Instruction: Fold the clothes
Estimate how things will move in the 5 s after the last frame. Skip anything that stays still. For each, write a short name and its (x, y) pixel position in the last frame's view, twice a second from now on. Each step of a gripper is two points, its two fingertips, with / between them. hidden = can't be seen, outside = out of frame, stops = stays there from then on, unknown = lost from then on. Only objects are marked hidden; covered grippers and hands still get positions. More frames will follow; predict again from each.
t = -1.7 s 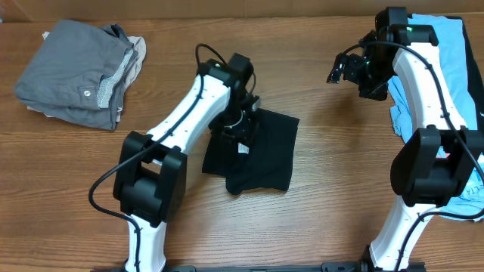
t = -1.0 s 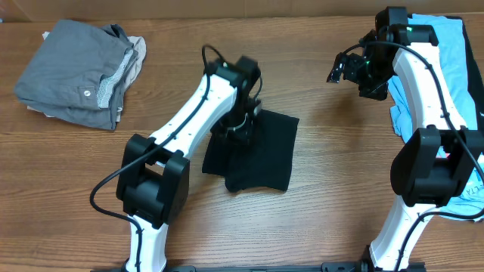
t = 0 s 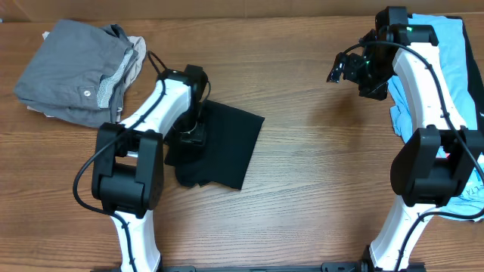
folded black garment: (215, 144) (215, 144) (220, 145) (225, 145) (231, 146) (233, 72) (194, 44) (128, 46) (87, 56) (81, 70) (78, 70)
robot's left gripper: (172, 145)/(194, 148) (169, 120)/(199, 131) (176, 124)/(201, 137) (197, 138)/(197, 139) (211, 134)/(212, 135) (225, 62)/(226, 62) (129, 8)/(129, 7) (56, 12)/(56, 11) (63, 75)/(66, 68) (49, 101)/(74, 72) (50, 42)/(91, 26)
robot's right gripper: (329, 83)/(360, 94) (329, 82)/(360, 94) (328, 81)/(360, 92) (328, 81)/(360, 92) (328, 81)/(360, 92) (328, 81)/(360, 92) (328, 82)/(360, 93) (329, 86)/(360, 97) (329, 87)/(360, 98) (328, 86)/(360, 98) (349, 47)/(387, 57)

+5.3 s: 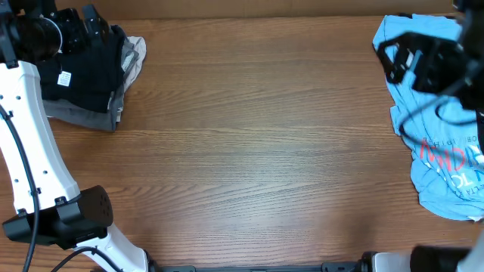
robot's left gripper: (63, 40)/(104, 27) (63, 40)/(104, 27) (62, 40)/(104, 27) (62, 41)/(104, 27) (62, 41)/(104, 28) (62, 41)/(104, 28) (62, 41)/(104, 28) (64, 43)/(105, 30) (92, 95)/(134, 87) (114, 142)/(155, 141) (131, 155)/(171, 159)
robot's right gripper: (380, 56)/(428, 61) (383, 59)/(433, 63) (378, 32)/(431, 30) (343, 117)/(385, 108) (336, 156)/(374, 149) stops

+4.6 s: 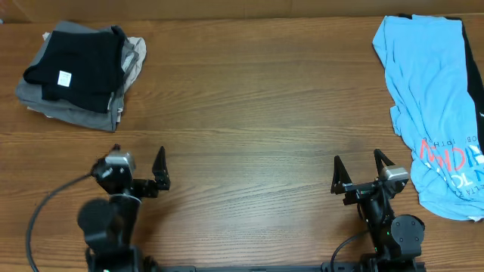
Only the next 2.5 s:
robot's left gripper: (119, 146)/(159, 146) (132, 158)/(172, 161) stops

